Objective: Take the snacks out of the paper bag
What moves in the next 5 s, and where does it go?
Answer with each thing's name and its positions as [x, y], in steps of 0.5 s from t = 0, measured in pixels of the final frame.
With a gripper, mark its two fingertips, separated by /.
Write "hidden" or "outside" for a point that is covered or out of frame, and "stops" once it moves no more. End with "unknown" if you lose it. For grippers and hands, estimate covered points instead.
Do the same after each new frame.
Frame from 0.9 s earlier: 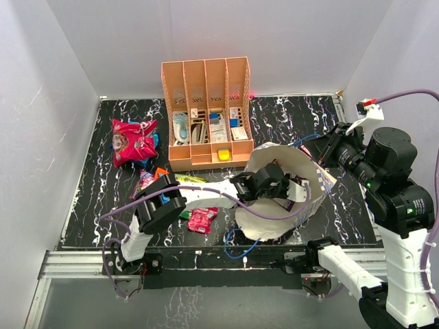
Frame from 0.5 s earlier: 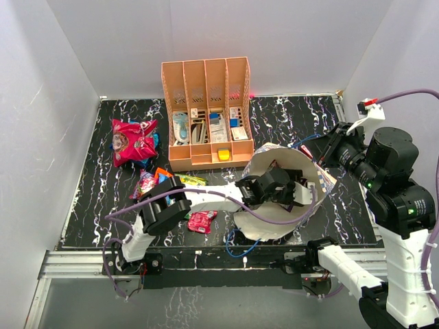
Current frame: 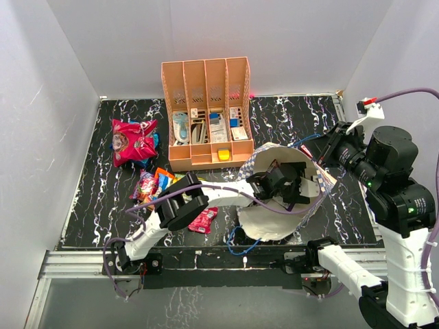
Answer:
checkered paper bag: [285, 191] [283, 183] [284, 189] [285, 193] [286, 195] [292, 189] [306, 183] [314, 184] stops
purple snack bag: [288, 195] [286, 191] [284, 192] [282, 197] [271, 187] [244, 163] [221, 148] [215, 149] hidden hidden [189, 210]
small red snack packet: [202, 218] [202, 218] [202, 218] [202, 218] [202, 218] [202, 218] [202, 218] [202, 218] [202, 218] [204, 220] [211, 226]
robot's left gripper: [296, 168]/[298, 189] [294, 171]/[295, 182] [289, 179]/[289, 179] [291, 185]/[291, 185] [281, 182]/[281, 182] [239, 136]/[239, 136] [222, 131]/[222, 131] [207, 134]/[207, 134] [186, 178]/[186, 178] [192, 184]/[192, 184] [195, 173]/[204, 183]
robot's right gripper: [305, 140]/[306, 140] [305, 140]/[305, 140] [306, 141]/[307, 141] [310, 139]/[310, 139] [312, 138]/[312, 138] [318, 129]/[319, 129] [353, 147]/[355, 148] [357, 137]/[385, 152] [370, 138]/[402, 152] [355, 145]/[384, 155] [323, 145]/[353, 147]

